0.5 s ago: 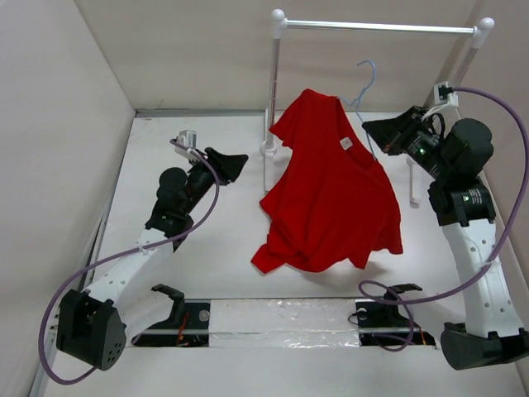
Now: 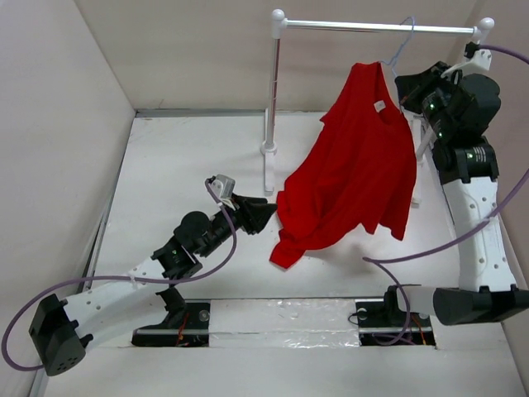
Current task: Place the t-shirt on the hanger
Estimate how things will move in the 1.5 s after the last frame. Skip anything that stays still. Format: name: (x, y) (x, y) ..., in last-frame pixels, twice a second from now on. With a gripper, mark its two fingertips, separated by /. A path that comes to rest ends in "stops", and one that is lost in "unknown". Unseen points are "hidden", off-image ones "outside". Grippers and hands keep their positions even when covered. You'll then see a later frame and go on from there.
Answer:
red t-shirt: (356, 169) (382, 152) (394, 149) (394, 143)
light blue hanger: (389, 76) (435, 63) (450, 64) (447, 69)
robot's right gripper: (403, 75)/(403, 75) (449, 58)/(449, 58) (455, 68)/(455, 68) (442, 71)/(456, 83)

